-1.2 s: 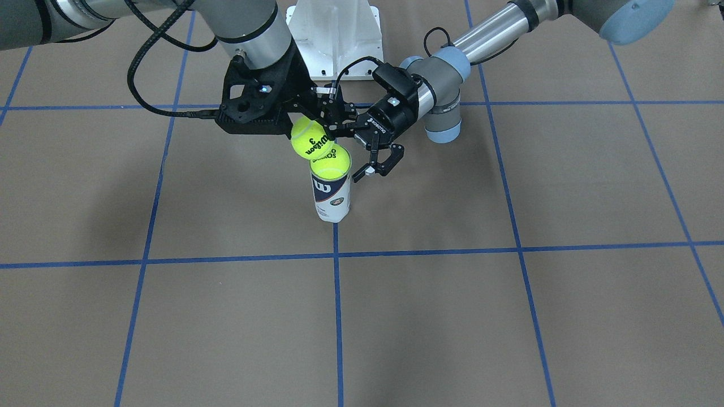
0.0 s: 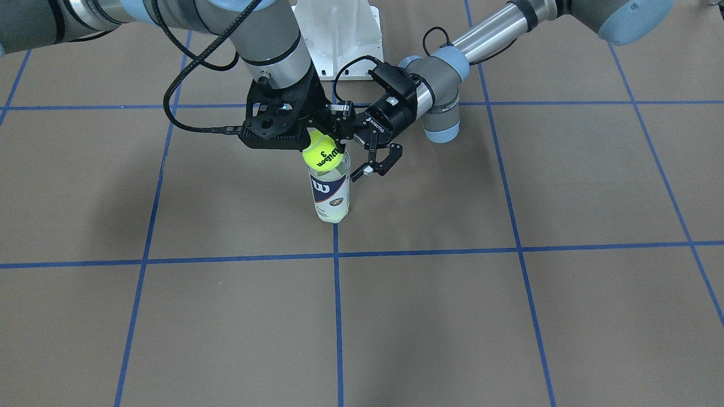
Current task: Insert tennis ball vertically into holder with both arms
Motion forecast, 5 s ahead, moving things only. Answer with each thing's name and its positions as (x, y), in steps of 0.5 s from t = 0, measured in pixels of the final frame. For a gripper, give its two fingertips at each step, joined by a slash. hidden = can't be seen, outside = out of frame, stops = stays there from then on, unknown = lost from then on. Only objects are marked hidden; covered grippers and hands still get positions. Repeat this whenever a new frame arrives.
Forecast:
yellow tennis ball: (322, 150) (323, 151) (324, 156) (327, 168) (330, 180) stops
robot's left gripper: (349, 179)/(318, 149) (347, 180)/(315, 150) (345, 180)/(314, 151) (342, 179)/(313, 152) (342, 179)/(313, 151) (348, 177)/(316, 147) (404, 148)/(369, 117) (500, 166)/(458, 142) (600, 226)/(550, 213) (696, 246)/(646, 241) outside/(707, 216)
robot's right gripper: (343, 151)/(308, 151) (343, 152)/(308, 151) (343, 152)/(308, 151) (344, 152)/(307, 151) (348, 150)/(299, 149) (328, 160)/(277, 159) (288, 178)/(237, 177) (192, 212)/(138, 212) (114, 228)/(56, 229) (59, 230)/outside outside

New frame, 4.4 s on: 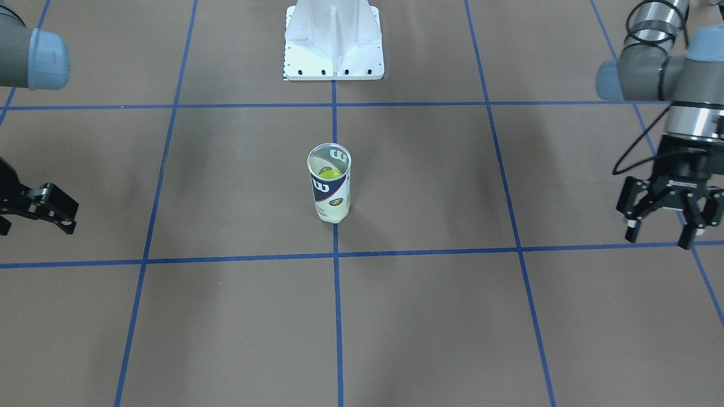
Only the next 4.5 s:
robot's left gripper: (685, 248)/(635, 242) outside/(699, 223) outside outside outside outside outside/(723, 166) outside/(723, 164) outside outside
robot's right gripper: (70, 231)/(10, 232) outside outside outside outside outside outside outside stops

